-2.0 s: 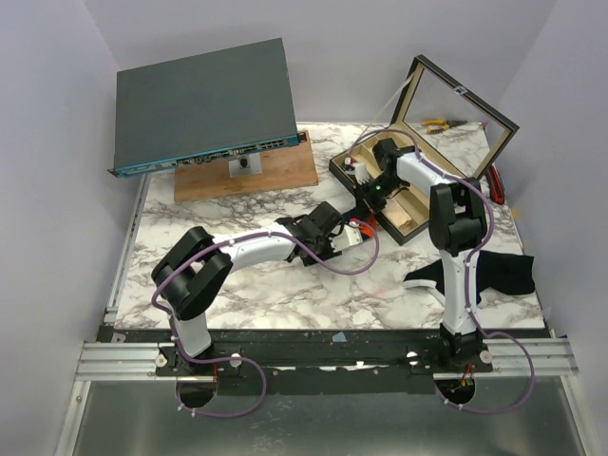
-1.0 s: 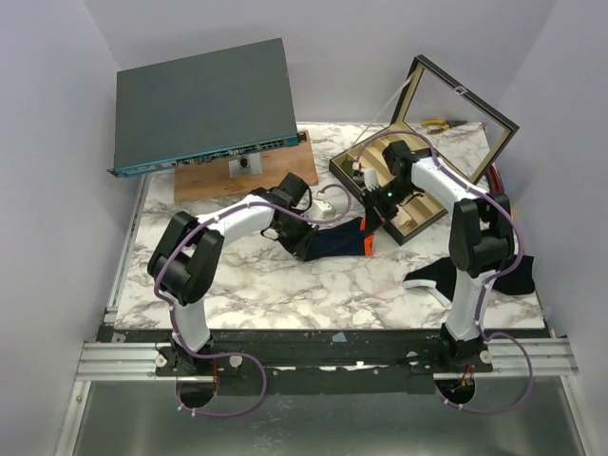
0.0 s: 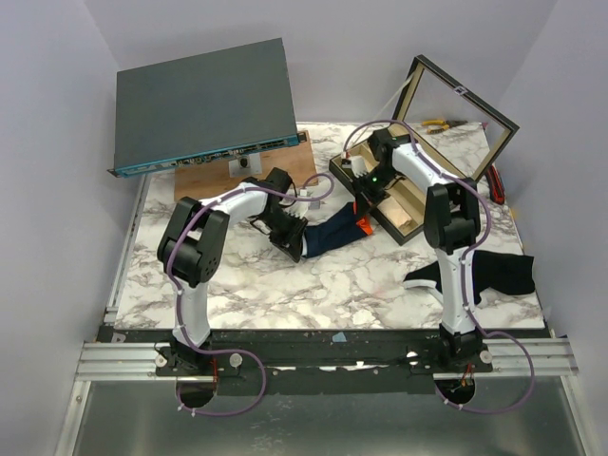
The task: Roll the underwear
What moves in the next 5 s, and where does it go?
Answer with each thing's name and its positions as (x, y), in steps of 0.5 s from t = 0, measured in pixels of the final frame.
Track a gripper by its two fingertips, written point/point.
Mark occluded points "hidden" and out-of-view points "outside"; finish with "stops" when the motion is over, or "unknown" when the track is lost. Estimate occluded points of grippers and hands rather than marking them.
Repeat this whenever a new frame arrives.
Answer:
navy underwear with orange waistband: (335, 231) (331, 234) (334, 239) (338, 244) (342, 250) (345, 255) (349, 261) (352, 264) stops
robot's left gripper: (296, 259)/(299, 260) (289, 251)/(293, 254) (282, 241)/(291, 249) (269, 229)/(280, 239) (257, 222)/(270, 234) (252, 220)/(266, 232) (250, 221)/(265, 234) (246, 219)/(261, 232) stops
robot's right gripper: (357, 218)/(357, 218) (350, 221)/(350, 221) (345, 219)/(352, 213) (342, 214)/(353, 202) (320, 241)/(333, 220) (317, 254)/(330, 231) (340, 270)/(340, 243) (340, 268)/(342, 239) (323, 282)/(328, 258) (330, 282)/(335, 261) (333, 280)/(336, 267)

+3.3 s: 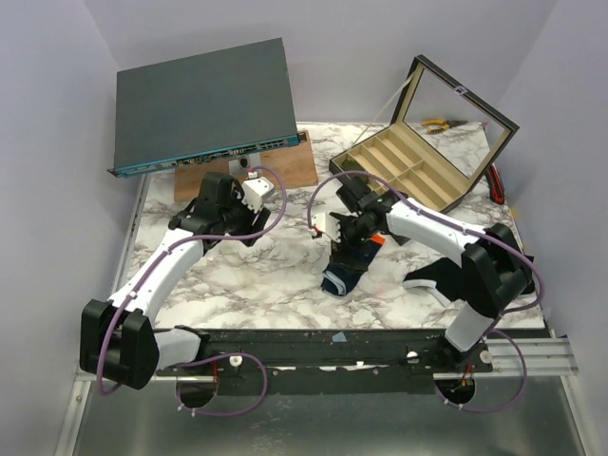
navy underwear with orange waistband: (351, 264) (352, 265) (352, 266) (353, 268) (353, 269) (354, 270) (354, 271) (355, 272) stops
robot's right gripper: (348, 272)/(347, 242) (325, 279)/(329, 254) (329, 282)/(334, 260) (331, 281)/(335, 265) (338, 278)/(339, 271) (345, 283)/(346, 274) (339, 287)/(344, 267) (336, 280)/(339, 268) (327, 278)/(333, 261) (327, 282)/(332, 265) (328, 279)/(332, 267)

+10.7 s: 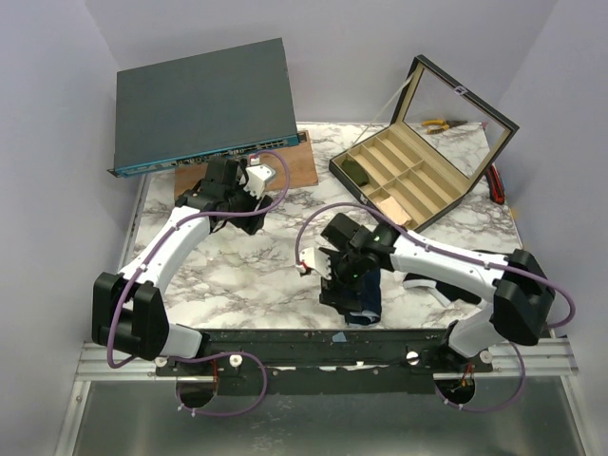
navy underwear with orange waistband: (361, 289) (359, 287) (357, 284) (354, 282) (352, 280) (350, 278) (348, 275) (346, 273) (344, 271) (341, 269) (339, 266)
robot's left gripper: (245, 212)/(262, 224) (246, 213)/(262, 225) (246, 213)/(262, 226) (246, 213)/(263, 225) (246, 213)/(262, 225) (246, 212)/(262, 225) (245, 211)/(261, 224) (238, 211)/(258, 227) (223, 204)/(252, 222) (223, 200)/(253, 218) (230, 202)/(259, 221)
robot's right gripper: (339, 312)/(337, 280) (358, 300)/(359, 266) (365, 310)/(365, 279) (360, 315)/(360, 286) (348, 309)/(351, 279) (341, 290)/(345, 258) (344, 282)/(352, 253) (330, 276)/(340, 248) (331, 259)/(343, 230) (338, 277)/(349, 247) (345, 308)/(348, 282)

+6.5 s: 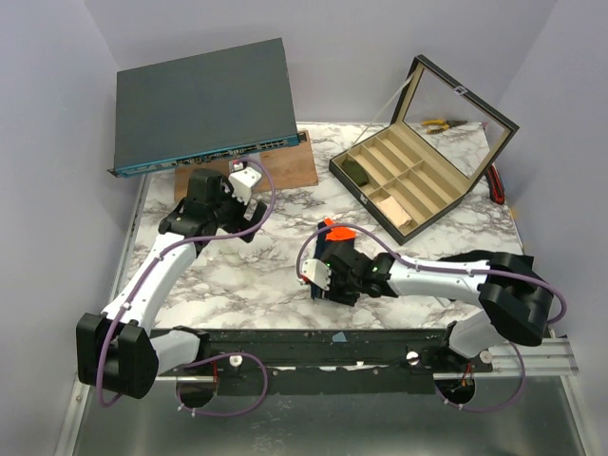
robot's left gripper: (232, 207)/(259, 225) (231, 213)/(257, 235) (260, 238)/(275, 271) (302, 262)/(303, 298) (327, 273)/(323, 308) (332, 274)/(329, 302) (328, 278)/(327, 297) (326, 286)/(326, 286) (322, 286)/(322, 287) (319, 284)/(319, 284) (320, 278)/(320, 278)
robot's right gripper: (336, 298)/(338, 286) (337, 292)/(337, 291) (335, 282)/(335, 281) (335, 284)/(335, 284) (338, 289)/(338, 289) (338, 288)/(338, 288) (338, 288)/(338, 288) (336, 286)/(339, 283) (339, 278)/(344, 272) (350, 267)/(356, 260) (358, 261)/(366, 252)

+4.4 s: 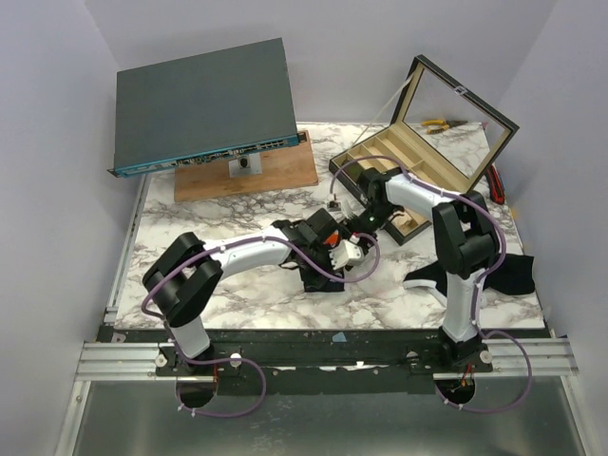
robot's left gripper: (321, 286)/(321, 286) (320, 279)/(320, 280) (320, 277)/(321, 277) (320, 277)/(321, 277) (321, 276)/(321, 276) (321, 277)/(321, 277) (321, 277)/(321, 277) (314, 272)/(322, 272) (287, 263)/(300, 269) (256, 253)/(270, 269) (293, 250)/(300, 278)
robot's right gripper: (346, 268)/(352, 261) (357, 263)/(364, 255) (368, 250)/(378, 241) (353, 267)/(361, 248) (339, 282)/(341, 258) (335, 283)/(334, 260) (331, 276)/(331, 268) (330, 279)/(330, 278) (335, 290)/(335, 289) (328, 279)/(328, 278) (335, 284)/(335, 284)

